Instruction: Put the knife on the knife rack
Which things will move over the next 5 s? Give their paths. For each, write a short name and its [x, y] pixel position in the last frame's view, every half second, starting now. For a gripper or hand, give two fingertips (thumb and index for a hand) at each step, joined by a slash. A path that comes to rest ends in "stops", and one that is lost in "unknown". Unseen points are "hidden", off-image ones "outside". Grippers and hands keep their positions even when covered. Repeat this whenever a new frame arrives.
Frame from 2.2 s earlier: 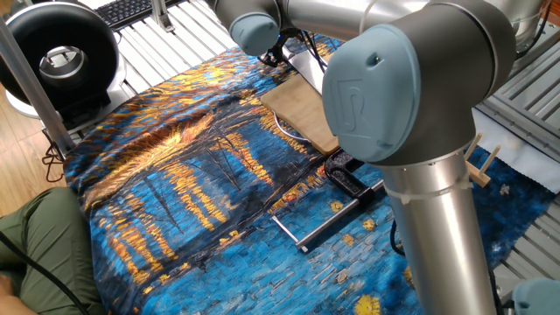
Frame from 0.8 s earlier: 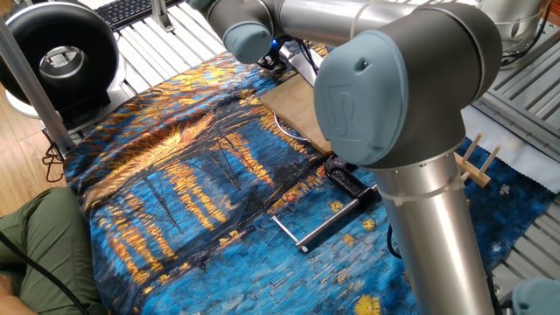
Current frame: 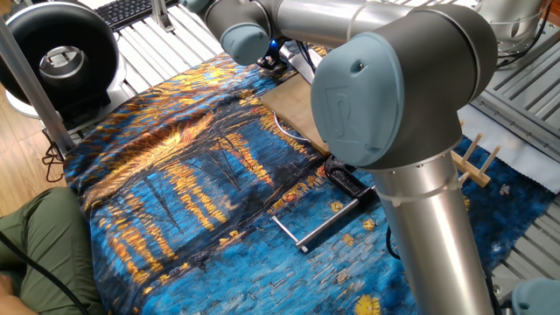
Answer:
steel cleaver knife: [304, 73] [304, 73] [304, 73] [304, 73] [304, 73] [304, 73] [303, 73] [306, 72] [312, 67] [317, 60] [319, 57]
gripper: [285, 63]/[299, 44] [285, 63]/[300, 45] [289, 64]/[302, 46] [290, 65]/[303, 47] [290, 66]/[303, 49] [291, 65]/[303, 51] [293, 64]/[304, 50] [299, 59]/[305, 50] [304, 50]/[306, 47] [307, 44]/[307, 44] [302, 49]/[311, 35]

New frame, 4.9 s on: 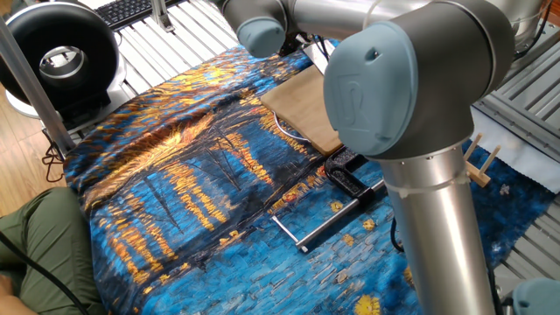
steel cleaver knife: [318, 57] [320, 56] [321, 58] [321, 59] [322, 60] [322, 60] [323, 59] [325, 58] [331, 52] [335, 45] [333, 40]
gripper: [302, 49]/[310, 37] [305, 48]/[315, 34] [306, 50]/[316, 36] [306, 54]/[316, 40] [305, 56]/[315, 42] [306, 57]/[316, 44] [307, 57]/[317, 44] [308, 55]/[318, 42] [318, 44]/[319, 44] [322, 41]/[323, 40] [320, 38]/[320, 37]

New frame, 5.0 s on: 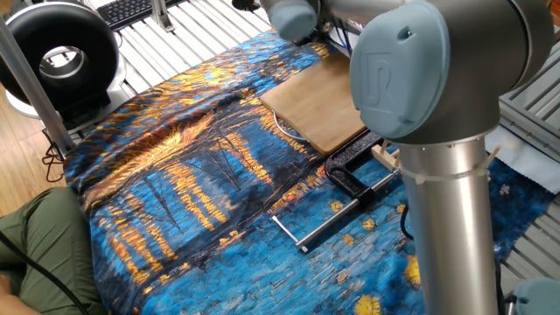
steel cleaver knife: [333, 40] [317, 37] [299, 39] [279, 42] [262, 48] [242, 64] [228, 76] stops
human hand: outside outside outside outside outside outside outside [229, 112]/[242, 111] [231, 110]/[243, 108] [235, 104]/[248, 100] [238, 97]/[249, 92]
gripper: [320, 38]/[320, 38] [304, 29]/[304, 29] [284, 22]/[284, 21] [264, 19]/[264, 19] [247, 22]/[248, 22] [237, 32]/[237, 32] [234, 38]/[237, 36] [218, 43]/[231, 33] [206, 52]/[219, 39] [205, 56]/[219, 42] [207, 60]/[222, 47]

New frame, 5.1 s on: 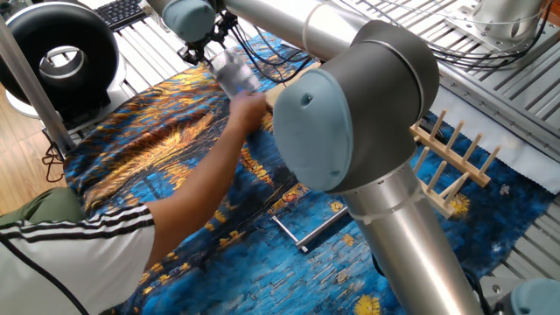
steel cleaver knife: [230, 72] [263, 76] [270, 77] [278, 77] [283, 78] [280, 79] [281, 75] [279, 75] [284, 68] [291, 53] [288, 42]
human hand: [239, 95]/[249, 90] [283, 99]/[293, 91] [284, 99]/[296, 91] [286, 99]/[299, 91] [284, 100]/[297, 92] [274, 101]/[285, 94] [283, 95]/[293, 87] [279, 95]/[289, 87] [258, 103]/[269, 93] [212, 156]/[225, 146] [178, 222]/[188, 214]
gripper: [208, 61]/[222, 48] [210, 61]/[225, 49] [224, 61]/[237, 48] [243, 60]/[257, 47] [261, 65]/[275, 52] [265, 70]/[279, 57] [259, 72]/[274, 58] [260, 73]/[270, 64] [275, 64]/[275, 63] [282, 52]/[282, 51] [278, 40]/[278, 40]

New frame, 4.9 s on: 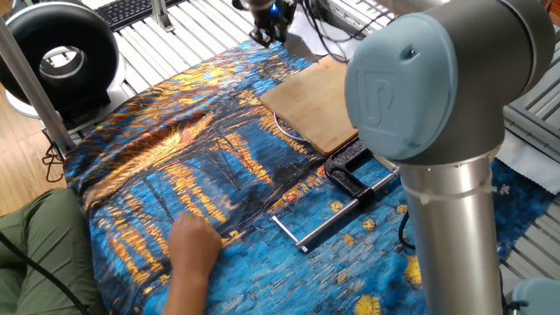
steel cleaver knife: [292, 43] [272, 37] [255, 29] [239, 18] [229, 14] [227, 18] [225, 21] [230, 24] [244, 26] [258, 27] [267, 27]
gripper: [281, 41]/[281, 41] [259, 38]/[259, 38] [237, 26]/[237, 26] [219, 7]/[220, 7] outside [203, 4]/[203, 4] [206, 15]/[206, 14] [205, 20]/[206, 20] [216, 27]/[216, 27] [240, 25]/[241, 25] [250, 27]/[251, 27]

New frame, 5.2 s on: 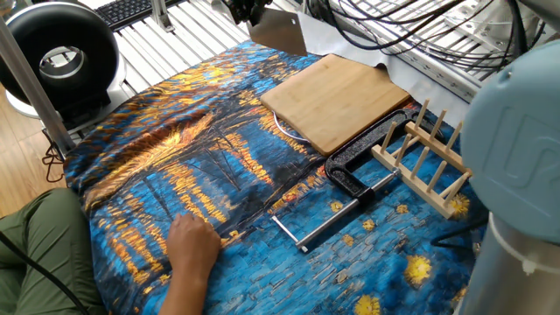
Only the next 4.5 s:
steel cleaver knife: [270, 27] [299, 19] [310, 21] [321, 22] [329, 28] [329, 41] [331, 51] [336, 56] [331, 59] [306, 74]
wooden peg knife rack: [431, 163] [431, 163] [425, 170] [419, 178] [371, 194] [301, 208] [292, 201] [285, 199] stops
black C-clamp: [359, 170] [359, 170] [352, 176] [345, 183] [304, 187] [249, 181] [256, 166] [265, 159] stops
human hand: [174, 223]/[181, 214] [174, 223]/[181, 214] [215, 230]/[228, 222] [257, 236]/[274, 230] [221, 233]/[241, 225] [131, 212]/[151, 199] [147, 179]/[165, 167] [170, 182]/[184, 171] [171, 220]/[185, 210] [172, 224]/[185, 214]
gripper: [252, 26]/[252, 26] [283, 19]/[283, 19] [299, 24]/[299, 24] [310, 30]/[310, 29] [306, 31]/[306, 31] [304, 49]/[305, 48] [311, 55]/[311, 55] [315, 62]/[315, 61] [308, 64]/[308, 64] [278, 76]/[279, 76]

